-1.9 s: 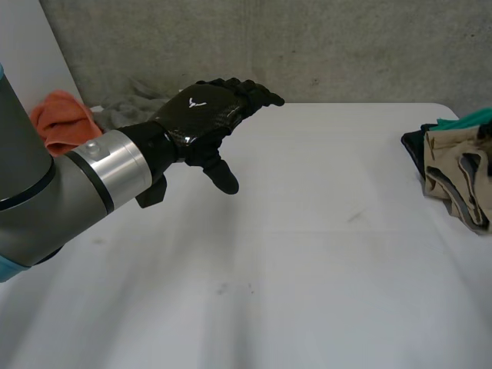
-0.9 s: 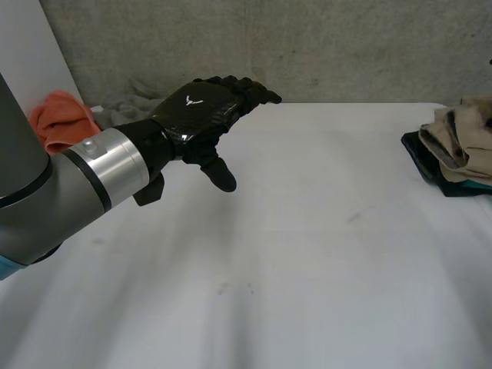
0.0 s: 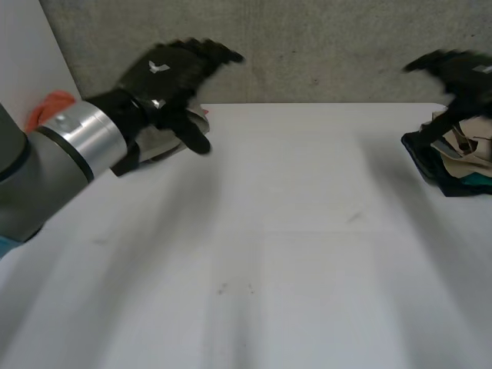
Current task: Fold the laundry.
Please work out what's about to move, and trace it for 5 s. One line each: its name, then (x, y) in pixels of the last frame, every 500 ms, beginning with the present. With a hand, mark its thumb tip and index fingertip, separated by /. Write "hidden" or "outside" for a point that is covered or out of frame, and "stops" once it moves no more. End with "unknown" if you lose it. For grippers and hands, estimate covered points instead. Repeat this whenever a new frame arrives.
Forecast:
gray towel: (151, 126) (151, 126) (152, 126) (215, 178) (254, 210) (257, 211) (249, 202) (280, 189) (292, 186) (295, 186) (302, 186)
orange towel: (86, 128) (86, 128) (86, 128) (99, 133) (106, 136) stops
left robot hand: (205, 150)/(241, 59) (89, 148)/(107, 95) (128, 159)/(140, 126) (228, 207)/(253, 139) (237, 213)/(266, 135) (141, 182)/(167, 129) (138, 186)/(160, 143) (137, 191)/(163, 143) (170, 208)/(199, 164) (192, 209)/(213, 180) (194, 194)/(209, 174)
right robot hand: (415, 144)/(405, 68) (354, 244)/(325, 178) (356, 254)/(327, 188) (357, 232)/(330, 164) (357, 241)/(326, 173) (328, 306)/(292, 235) (318, 293)/(298, 254) (404, 205)/(387, 176) (423, 192)/(406, 150) (417, 211)/(397, 156) (395, 240)/(372, 180)

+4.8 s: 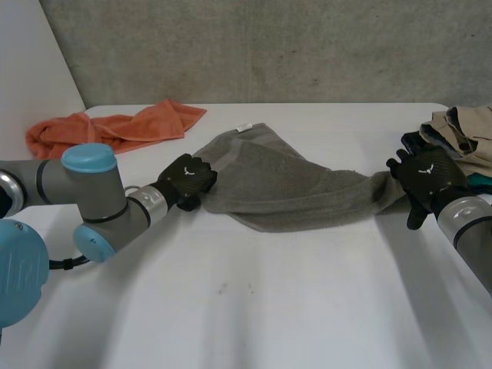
gray towel: (296, 186) (311, 186) (276, 195) (241, 204) (257, 226) (264, 231) (272, 236) (272, 236) (277, 238) (228, 163) (194, 131)
left robot hand: (196, 204)/(211, 184) (192, 181)/(206, 158) (190, 161)/(203, 138) (187, 141)/(200, 118) (192, 179)/(201, 159) (198, 191)/(206, 172) (204, 203)/(210, 185) (204, 204)/(209, 187) (190, 218)/(200, 200) (141, 106)/(150, 87) (131, 54)/(142, 29)
right robot hand: (413, 225)/(389, 164) (367, 262)/(347, 204) (361, 230)/(343, 188) (355, 197)/(339, 171) (403, 198)/(379, 169) (402, 223)/(384, 191) (400, 248)/(390, 213) (410, 229)/(404, 205) (431, 207)/(409, 186) (434, 85)/(416, 74) (385, 62)/(370, 37)

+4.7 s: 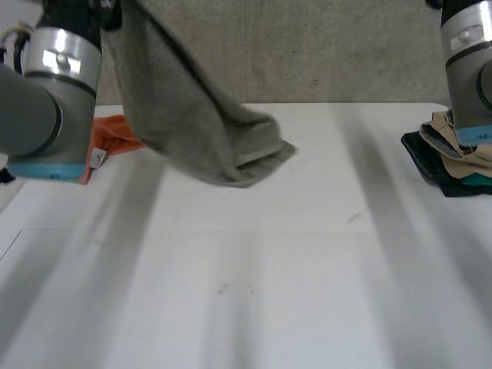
gray towel: (192, 111) (195, 144) (186, 180) (204, 191) (260, 206) (266, 75) (273, 155) (284, 191) (281, 190) (274, 189) (280, 189)
left robot hand: (114, 23)/(119, 4) (142, 75)/(157, 46) (159, 113)/(181, 75) (156, 124)/(175, 88) (175, 149)/(187, 125) (123, 10)/(135, 9) (158, 165)/(171, 138) (165, 190)/(178, 163) (165, 199)/(179, 171) (166, 223)/(178, 195) (155, 241)/(163, 209)
right robot hand: (432, 4)/(423, 0) (354, 101)/(335, 62) (274, 177)/(252, 132) (312, 157)/(297, 132) (377, 164)/(360, 140) (410, 22)/(394, 10) (369, 177)/(353, 143) (393, 204)/(386, 148) (390, 262)/(372, 209) (402, 219)/(394, 198) (430, 214)/(423, 193)

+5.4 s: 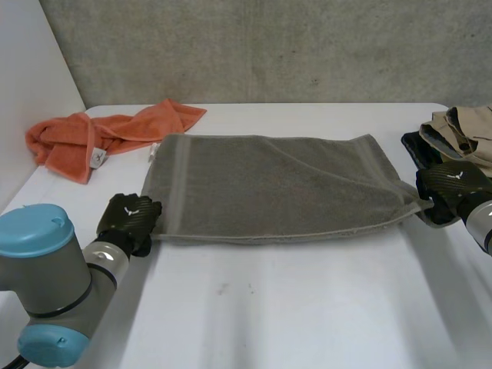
gray towel: (279, 189) (278, 246) (280, 221) (283, 208) (283, 208) (309, 211) (312, 211) (293, 211) (280, 214) (274, 217) (287, 221)
left robot hand: (146, 251)/(156, 219) (108, 348)/(138, 307) (142, 236)/(158, 206) (168, 158)/(181, 127) (158, 195)/(171, 139) (153, 213)/(167, 146) (133, 200)/(146, 128) (143, 200)/(155, 129) (180, 216)/(195, 150) (205, 230)/(223, 167) (189, 228)/(208, 154)
right robot hand: (430, 215)/(422, 194) (461, 277)/(429, 250) (422, 216)/(404, 195) (403, 163)/(387, 132) (424, 213)/(402, 167) (467, 225)/(447, 185) (389, 190)/(366, 162) (327, 191)/(303, 160) (338, 226)/(319, 187) (353, 245)/(336, 202) (356, 212)/(333, 176)

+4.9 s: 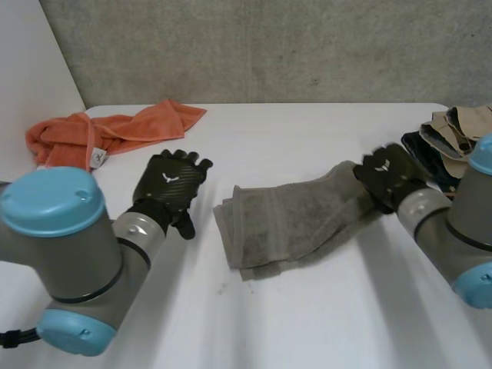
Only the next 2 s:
gray towel: (292, 219) (265, 229) (266, 226) stops
left robot hand: (189, 235)/(209, 163) (191, 197)/(204, 120) (242, 222)/(257, 154) (226, 230)/(247, 164) (229, 194)/(259, 116)
right robot hand: (381, 209)/(359, 175) (259, 223)/(231, 181) (309, 218)/(295, 156) (305, 231)/(286, 171) (317, 217)/(290, 151)

